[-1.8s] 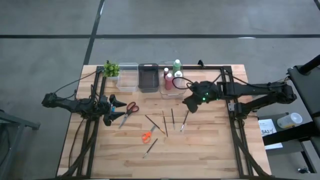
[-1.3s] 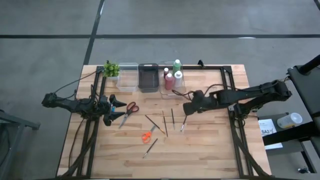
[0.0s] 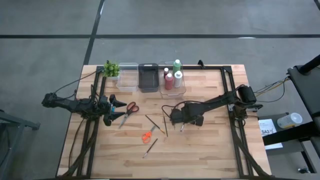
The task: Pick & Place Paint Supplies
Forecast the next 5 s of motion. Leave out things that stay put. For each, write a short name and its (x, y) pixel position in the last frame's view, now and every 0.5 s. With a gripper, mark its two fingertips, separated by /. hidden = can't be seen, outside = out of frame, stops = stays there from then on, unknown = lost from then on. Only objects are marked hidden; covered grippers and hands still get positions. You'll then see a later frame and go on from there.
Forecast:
black paintbrush with wide silver ferrule: (185, 121) (185, 121) (185, 121) (185, 121) (184, 122) (177, 116) (165, 107) (155, 97) (149, 86) (143, 77) (142, 75)
robot's right gripper: (182, 117)/(188, 119) (182, 119)/(187, 121) (182, 119)/(187, 121) (185, 120)/(185, 120) (184, 120)/(184, 120) (179, 118)/(179, 118) (168, 105)/(168, 105) (153, 94)/(153, 94) (147, 77)/(147, 77) (142, 75)/(143, 75) (144, 73)/(144, 73)

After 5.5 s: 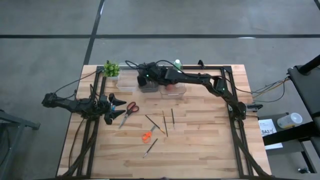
robot's right gripper: (147, 73)/(147, 73) (149, 75)/(149, 75) (147, 75)/(150, 74) (141, 73)/(143, 72) (165, 90)/(168, 88) (176, 106)/(179, 105) (172, 113)/(175, 112) (171, 116)/(173, 115) stops

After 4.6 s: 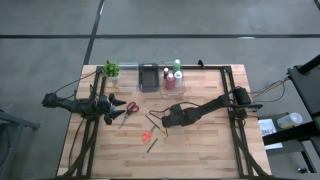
thin dark paintbrush: (173, 119) (173, 119) (173, 119) (173, 118) hidden hidden hidden hidden hidden hidden (152, 80)
robot's right gripper: (170, 118)/(172, 117) (171, 118)/(173, 118) (171, 119)/(172, 119) (171, 119)/(172, 119) (170, 116)/(170, 116) (160, 94)/(160, 94) (153, 73)/(153, 73) (147, 75)/(147, 74) (146, 75)/(147, 75) (148, 78)/(148, 77) (146, 78)/(149, 77)

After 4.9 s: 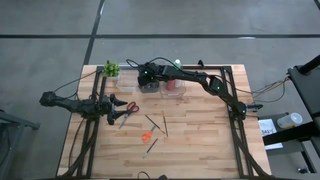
robot's right gripper: (147, 78)/(149, 77) (140, 73)/(143, 72) (135, 81)/(138, 79) (139, 95)/(141, 92) (149, 124)/(147, 120) (155, 143)/(152, 140) (151, 149)/(149, 146) (151, 150)/(149, 148) (154, 149)/(152, 147) (153, 146)/(151, 144) (155, 147)/(153, 144)

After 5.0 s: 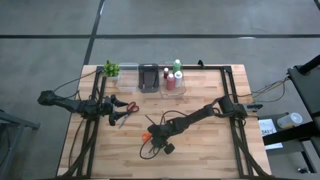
black paintbrush with pointed tip: (154, 147) (154, 147) (154, 147) (150, 140) hidden hidden hidden hidden hidden hidden hidden
robot's right gripper: (155, 147)/(153, 144) (155, 146)/(155, 146) (154, 146)/(154, 146) (151, 141)/(151, 141) (150, 119)/(150, 119) (153, 87)/(153, 87) (151, 72)/(151, 72) (147, 76)/(147, 76) (146, 79)/(146, 79) (145, 79)/(147, 78) (139, 77)/(142, 75)

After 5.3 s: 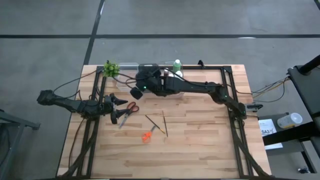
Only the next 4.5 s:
robot's left gripper: (128, 101)/(129, 109) (128, 101)/(129, 109) (128, 102)/(129, 110) (128, 102)/(129, 109) (128, 102)/(129, 109) (128, 102)/(129, 109) (129, 108)/(128, 115) (130, 106)/(130, 116) (145, 107)/(146, 117) (159, 117)/(157, 128)
robot's right gripper: (138, 78)/(140, 75) (140, 91)/(143, 87) (183, 107)/(183, 102) (202, 106)/(202, 102) stops

